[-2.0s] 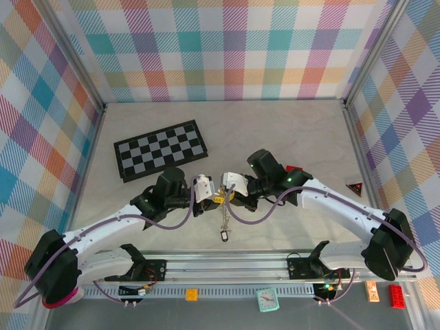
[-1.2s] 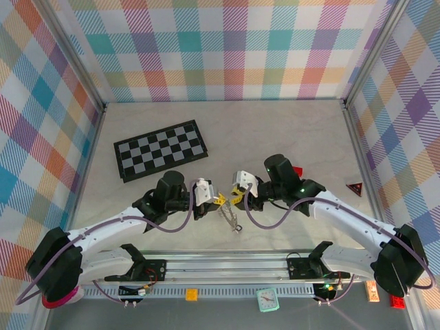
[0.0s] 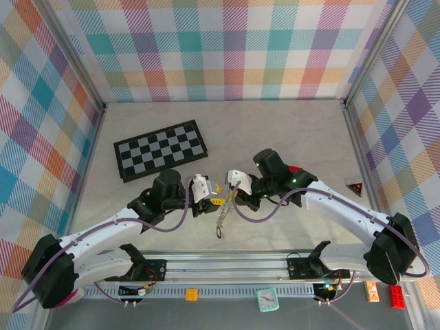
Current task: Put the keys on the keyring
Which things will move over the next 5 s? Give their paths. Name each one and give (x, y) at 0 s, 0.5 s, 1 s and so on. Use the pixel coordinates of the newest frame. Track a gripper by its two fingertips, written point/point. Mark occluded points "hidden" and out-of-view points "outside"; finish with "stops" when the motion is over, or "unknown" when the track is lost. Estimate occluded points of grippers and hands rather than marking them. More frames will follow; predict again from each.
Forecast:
key with black tag: (220, 232) (230, 238) (230, 235) (230, 235) (234, 234) (231, 234) (232, 235) (233, 235) (235, 234) (237, 232) (237, 232)
robot's left gripper: (222, 191)/(224, 201) (222, 193)/(224, 200) (224, 198)/(224, 199) (224, 201)/(225, 201) (225, 199)/(225, 201) (222, 193)/(224, 201) (222, 195)/(224, 202) (223, 199)/(223, 201) stops

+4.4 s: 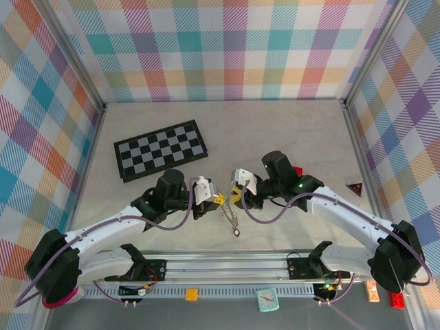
key with black tag: (236, 232) (237, 232) (238, 231) (238, 231) (236, 232) (234, 233) (230, 233) (221, 234) (228, 234) (229, 234) (226, 233)

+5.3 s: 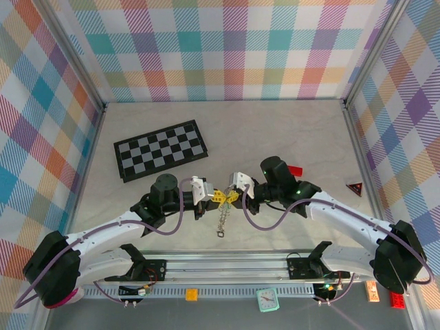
key with black tag: (221, 234) (227, 234) (232, 234) (233, 234) (231, 233) (226, 233) (222, 236) (225, 236) (225, 234) (228, 234) (230, 235)

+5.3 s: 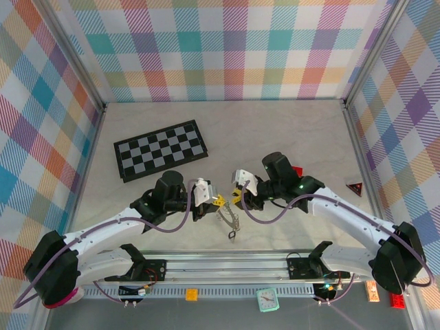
large metal keyring: (225, 210) (226, 209) (225, 207) (225, 206) (224, 201) (226, 200) (227, 199) (226, 202) (222, 201) (215, 201) (195, 206)
key with black tag: (232, 235) (232, 236) (227, 236) (215, 234) (215, 226) (221, 228) (222, 228) (225, 231) (231, 225) (231, 219) (209, 223)
robot's left gripper: (225, 202)/(225, 202) (225, 202)/(225, 202) (225, 202)/(225, 202) (225, 201)/(225, 201) (225, 195)/(225, 195) (226, 194)/(226, 194) (226, 193)/(226, 193) (225, 194)/(225, 194) (220, 185)/(224, 194) (164, 150)/(181, 157) (144, 150)/(166, 152)
robot's right gripper: (232, 202)/(233, 195) (230, 203)/(231, 200) (230, 204)/(230, 203) (232, 207)/(233, 199) (228, 209)/(229, 200) (227, 205)/(229, 197) (228, 198)/(229, 198) (233, 194)/(233, 194) (235, 192)/(235, 191) (210, 194)/(211, 194) (203, 191)/(203, 191)

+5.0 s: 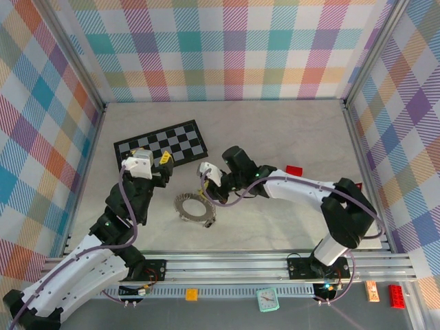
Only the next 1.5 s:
large metal keyring: (195, 207) (206, 201) (212, 199) (216, 197)
robot's left gripper: (144, 149)/(166, 152) (145, 153)/(166, 154) (140, 161)/(166, 160) (132, 164)/(158, 161)
robot's right gripper: (201, 193)/(201, 193) (225, 186)/(225, 186) (239, 188)/(240, 183) (273, 166)/(284, 158)

